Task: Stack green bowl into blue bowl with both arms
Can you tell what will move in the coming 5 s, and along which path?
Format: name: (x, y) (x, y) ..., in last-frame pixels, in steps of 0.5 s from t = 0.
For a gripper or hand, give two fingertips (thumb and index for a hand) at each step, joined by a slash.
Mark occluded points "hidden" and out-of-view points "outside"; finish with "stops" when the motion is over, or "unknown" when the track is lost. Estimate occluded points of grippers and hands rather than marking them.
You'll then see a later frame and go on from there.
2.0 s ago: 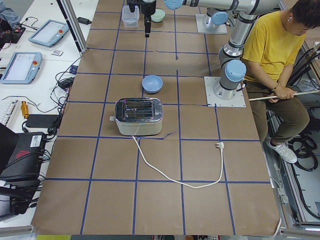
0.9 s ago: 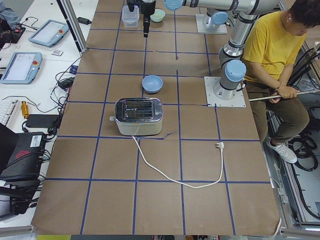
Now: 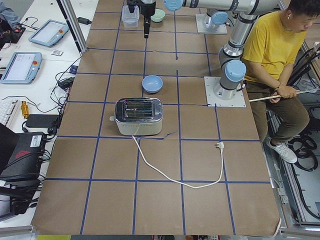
blue bowl: (152, 84) (152, 84) (152, 84) (152, 84) (152, 84) (152, 84) (152, 84) (152, 83) (154, 71) (156, 59) (158, 47)
robot's left gripper: (147, 39)/(147, 29) (147, 40)/(147, 30) (150, 43)/(150, 33) (151, 45)/(151, 35) (151, 59)/(151, 48) (152, 86)/(152, 75) (153, 98)/(154, 87) (154, 96)/(154, 92) (154, 84)/(154, 84) (156, 66)/(156, 65) (161, 55)/(161, 55)
robot's right gripper: outside outside outside outside outside outside (151, 1)/outside (149, 16)/(151, 9) (151, 22)/(152, 15) (151, 23)/(153, 16) (152, 21)/(152, 19)

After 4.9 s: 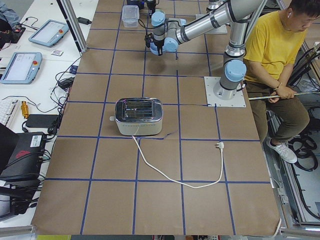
green bowl: (157, 16) (154, 11) (150, 7) (151, 14) (152, 21) (158, 31) (161, 37) (163, 42) (163, 43) (163, 45) (162, 46)
metal reacher stick with green handle: (285, 95) (284, 99) (283, 102) (277, 107) (272, 112) (270, 112) (270, 107) (269, 101) stops
hand on the left: (297, 92)/(293, 97) (292, 97)/(289, 101) (287, 102)/(284, 106) (281, 109)/(278, 113) (275, 116)/(271, 120) (286, 94)/(284, 99) (289, 62)/(291, 64) (289, 33)/(295, 31) (291, 35)/(298, 31) (293, 36)/(300, 31) (294, 37)/(301, 32)
hand on the right: (270, 96)/(270, 101) (269, 96)/(270, 101) (269, 96)/(270, 101) (270, 93)/(272, 100) (271, 91)/(273, 98) (270, 90)/(272, 97) (268, 90)/(271, 97) stops
robot's left gripper: (160, 56)/(160, 55) (164, 53)/(164, 53) (163, 54)/(162, 51) (152, 48)/(151, 37) (150, 43)/(152, 34) (151, 37)/(153, 27) (149, 37)/(151, 27) stops
robot's right gripper: (152, 22)/(152, 19) (150, 17)/(150, 17) (147, 13)/(147, 13) (145, 15)/(145, 15) (146, 25)/(146, 25) (154, 38)/(155, 38) (158, 46)/(158, 45) (160, 48)/(160, 48) (157, 48)/(159, 44) (144, 30)/(147, 22) (143, 9)/(145, 2)

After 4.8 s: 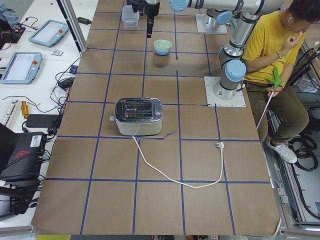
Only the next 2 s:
robot's right gripper: (141, 17)/(144, 10) (151, 5)/outside (158, 3)/outside (159, 1)/outside outside

